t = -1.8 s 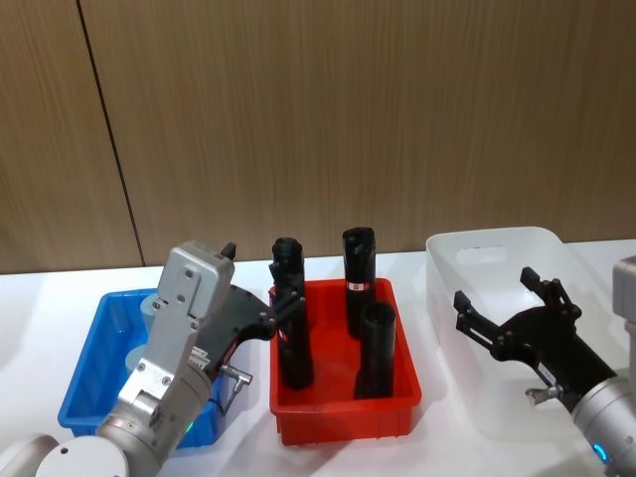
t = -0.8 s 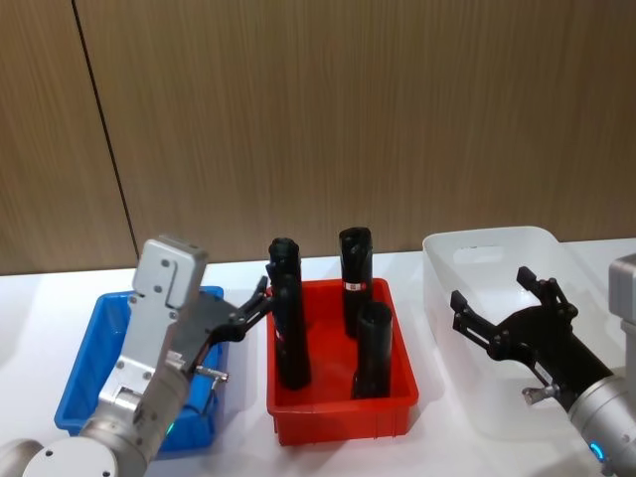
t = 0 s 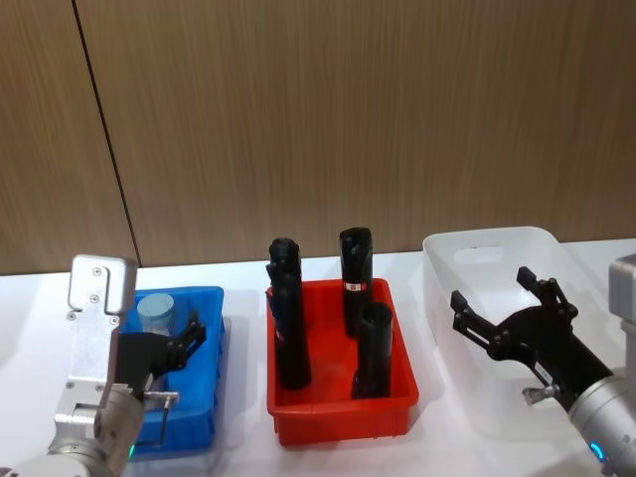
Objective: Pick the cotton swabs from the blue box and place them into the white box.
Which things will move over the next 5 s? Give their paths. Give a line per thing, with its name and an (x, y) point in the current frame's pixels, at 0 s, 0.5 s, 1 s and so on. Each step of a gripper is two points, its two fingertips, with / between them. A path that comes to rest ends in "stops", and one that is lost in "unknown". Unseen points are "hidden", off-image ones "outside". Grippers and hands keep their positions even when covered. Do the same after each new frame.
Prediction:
cotton swab jar with blue lid: (148, 377) (148, 377) (149, 377) (150, 377) (148, 377) (150, 375) (155, 369) (177, 338) (199, 306) (224, 281) (271, 291)
robot's left gripper: (122, 319)/(192, 323) (103, 349)/(171, 348) (100, 362)/(165, 360) (105, 366)/(168, 366) (111, 369)/(171, 369) (126, 363)/(178, 365) (137, 353)/(175, 355) (141, 316)/(181, 319) (165, 268)/(207, 277) (210, 254)/(251, 268) (266, 256)/(303, 276)

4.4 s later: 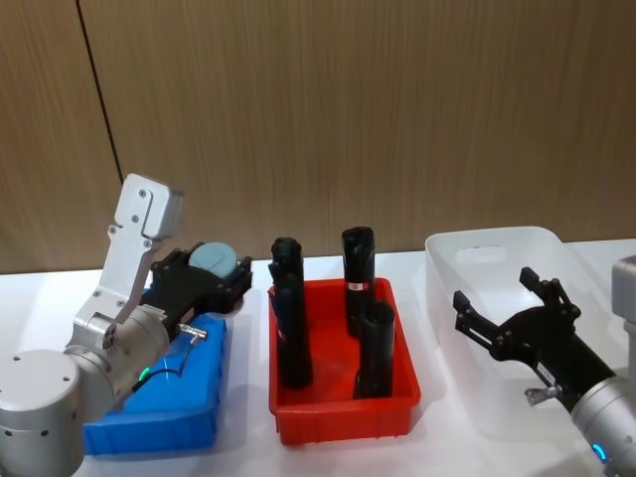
cotton swab jar with blue lid: (218, 279) (265, 289) (306, 302) (319, 328) (319, 341) (313, 343) stops
robot's left gripper: (202, 254)/(242, 268) (257, 254)/(295, 273) (307, 270)/(340, 296) (328, 296)/(357, 328) (316, 308)/(343, 341) (310, 309)/(337, 342) stops
robot's right gripper: (457, 293)/(521, 270) (457, 294)/(521, 270) (457, 294)/(521, 270) (457, 293)/(521, 270) (457, 294)/(521, 270) (453, 296)/(517, 271) (430, 318)/(487, 284) (405, 355)/(451, 310) (377, 391)/(411, 338) (344, 403)/(371, 348) (326, 390)/(353, 337)

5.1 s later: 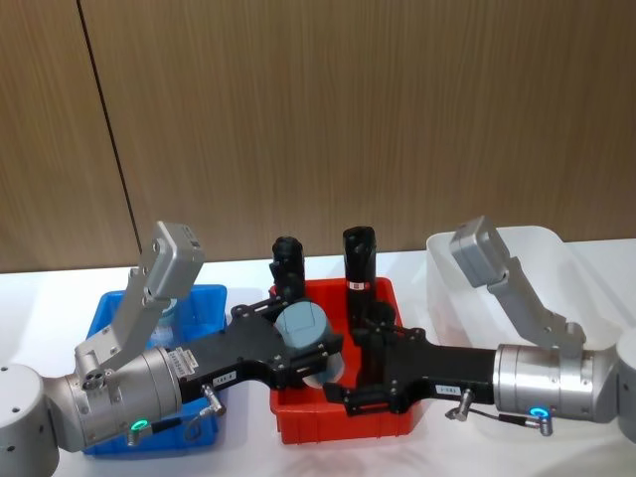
cotton swab jar with blue lid: (310, 344) (307, 344) (307, 344) (307, 344) (305, 344) (308, 342) (319, 336) (360, 319) (420, 295) (478, 273) (507, 270)
robot's right gripper: (323, 388)/(350, 335) (311, 382)/(339, 331) (299, 376)/(327, 325) (289, 378)/(317, 326) (285, 377)/(307, 336) (286, 371)/(304, 336) (293, 366)/(312, 332) (334, 347)/(355, 318) (399, 316)/(422, 291) (457, 289)/(483, 268) (486, 286)/(514, 267)

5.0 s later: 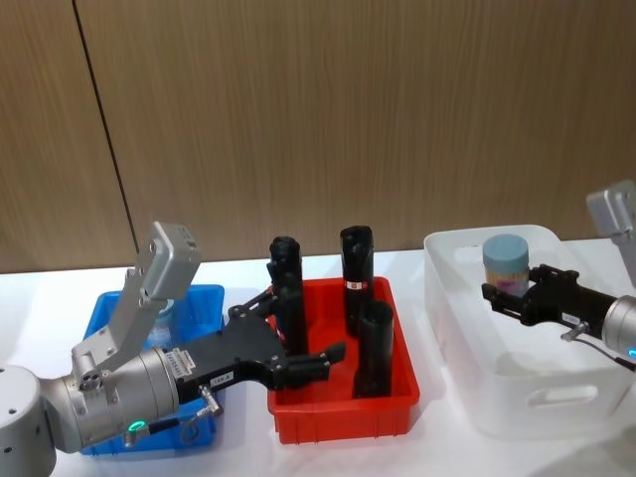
cotton swab jar with blue lid: (507, 270) (550, 370) (552, 364) (554, 358) (555, 357) hidden hidden hidden hidden hidden hidden
robot's left gripper: (300, 303)/(341, 352) (300, 303)/(341, 352) (299, 302)/(340, 351) (288, 291)/(336, 336) (272, 278)/(325, 318) (253, 266)/(312, 301) (233, 255)/(297, 286) stops
robot's right gripper: (486, 286)/(514, 267) (483, 292)/(526, 267) (481, 290)/(524, 263) (466, 296)/(513, 268) (454, 298)/(507, 270) (452, 296)/(512, 271) (457, 293)/(521, 270) (457, 293)/(521, 270) (457, 293)/(521, 270) (442, 307)/(503, 280) (406, 336)/(456, 301)

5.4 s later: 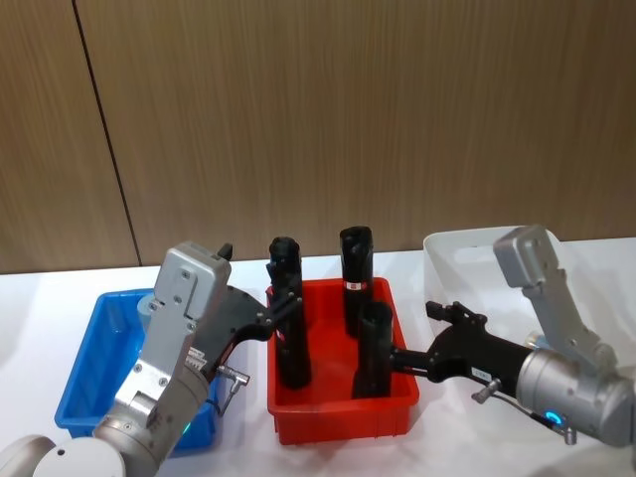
black roll of trash bags: (373, 355) (373, 355) (373, 355) (371, 353) (369, 352) (381, 327) (406, 292) (448, 249) (484, 220) (489, 252) (485, 299)
robot's right gripper: (383, 342)/(428, 306) (369, 343)/(410, 307) (358, 340)/(399, 306) (351, 333)/(384, 305) (351, 325)/(371, 308) (359, 301)/(376, 286) (391, 253)/(408, 240) (445, 192)/(464, 180) (478, 181)/(498, 170) (482, 208)/(501, 198) (470, 224)/(510, 204)

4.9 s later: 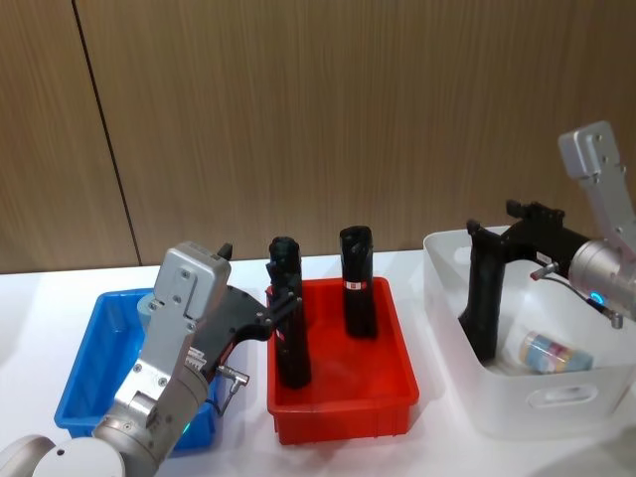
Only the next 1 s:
black roll of trash bags: (483, 300) (499, 309) (506, 318)

